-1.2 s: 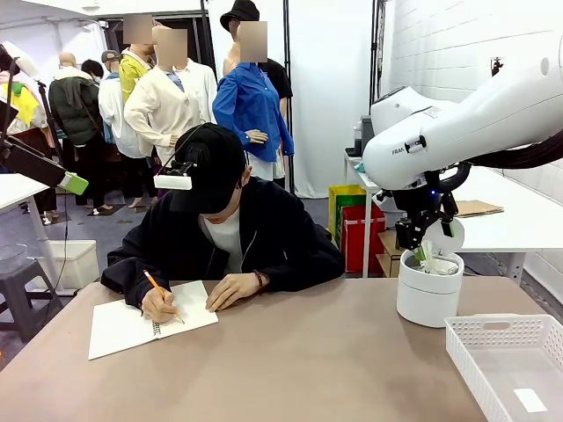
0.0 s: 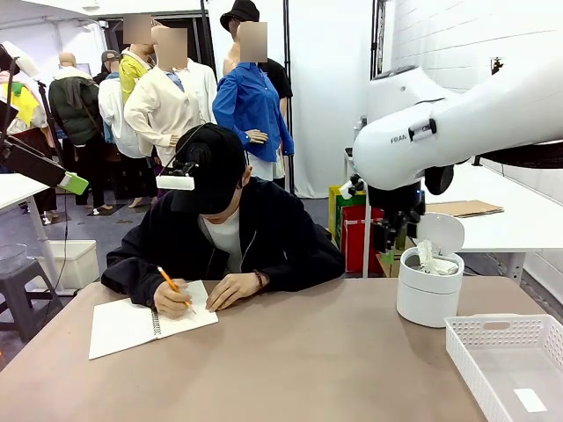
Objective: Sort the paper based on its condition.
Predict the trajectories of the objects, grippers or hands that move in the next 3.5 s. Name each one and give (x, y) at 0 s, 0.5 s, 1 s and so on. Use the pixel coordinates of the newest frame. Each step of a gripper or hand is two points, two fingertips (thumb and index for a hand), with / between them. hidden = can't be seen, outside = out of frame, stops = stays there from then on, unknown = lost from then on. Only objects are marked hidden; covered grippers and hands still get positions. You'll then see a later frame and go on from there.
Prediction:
orange pencil: (177, 291) (183, 293) (186, 294) (184, 295) (183, 294) (181, 294) (164, 289) (150, 285)
hand on the left: (186, 289)/(191, 300) (191, 292)/(196, 302) (193, 295)/(198, 303) (191, 295)/(196, 304) (190, 295)/(195, 304) (188, 295)/(194, 304) (171, 290)/(176, 298) (157, 285)/(163, 293)
robot's right gripper: (412, 239)/(388, 261) (372, 211)/(351, 231) (344, 187)/(318, 198) (326, 166)/(299, 173) (324, 156)/(296, 162) stops

